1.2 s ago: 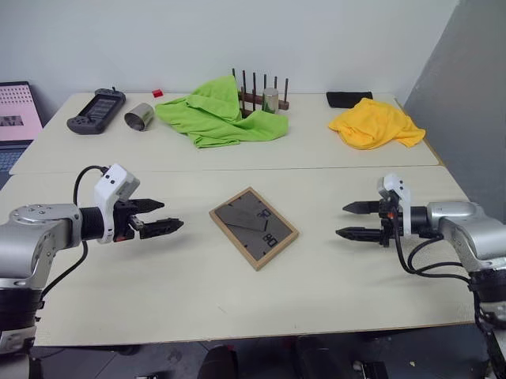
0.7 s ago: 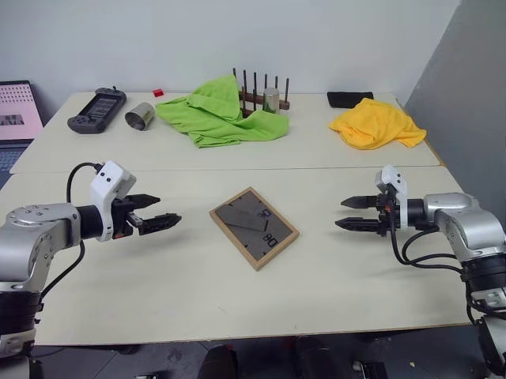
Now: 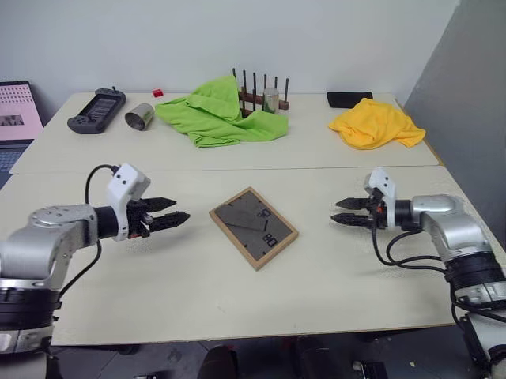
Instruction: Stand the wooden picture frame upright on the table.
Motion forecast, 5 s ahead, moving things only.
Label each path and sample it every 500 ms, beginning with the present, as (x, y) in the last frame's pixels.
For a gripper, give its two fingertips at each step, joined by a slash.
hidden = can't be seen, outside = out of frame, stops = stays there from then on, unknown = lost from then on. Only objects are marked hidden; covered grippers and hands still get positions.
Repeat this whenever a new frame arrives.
wooden picture frame: (254, 228) (257, 226) (260, 224) (261, 224) (260, 224) (256, 221) (251, 215) (253, 209) (259, 199) (263, 197) (260, 200)
left gripper: (176, 202)/(191, 216) (213, 214)/(218, 220) (233, 219)/(234, 221) (231, 227)/(233, 227) (232, 237)/(235, 235) (241, 237)/(247, 234) (249, 237)/(255, 235) (252, 236)/(257, 233) (259, 232)/(265, 229) stops
right gripper: (335, 204)/(330, 217) (306, 223)/(304, 228) (294, 232)/(293, 234) (305, 226)/(303, 228) (303, 224)/(301, 226) (288, 226)/(286, 228) (285, 220)/(282, 224) (300, 206)/(297, 213) (283, 182)/(272, 196) (273, 177)/(258, 198) (300, 179)/(288, 208)

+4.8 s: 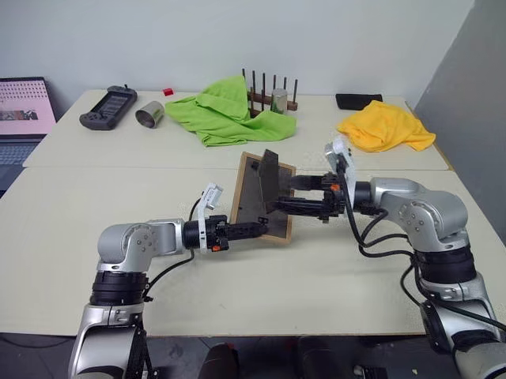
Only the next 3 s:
wooden picture frame: (263, 197) (255, 204) (262, 210) (262, 208) (283, 164) (278, 177) (278, 183)
left gripper: (262, 232)/(268, 229) (254, 231)/(260, 226) (258, 239)/(267, 233) (257, 236)/(266, 224) (219, 199)/(224, 194) (210, 197)/(232, 209) (210, 198)/(232, 211)
right gripper: (283, 182)/(270, 205) (325, 176)/(315, 212) (287, 182)/(288, 212) (281, 190)/(284, 208) (296, 178)/(288, 191) (289, 191)/(281, 198) (288, 204)/(278, 215)

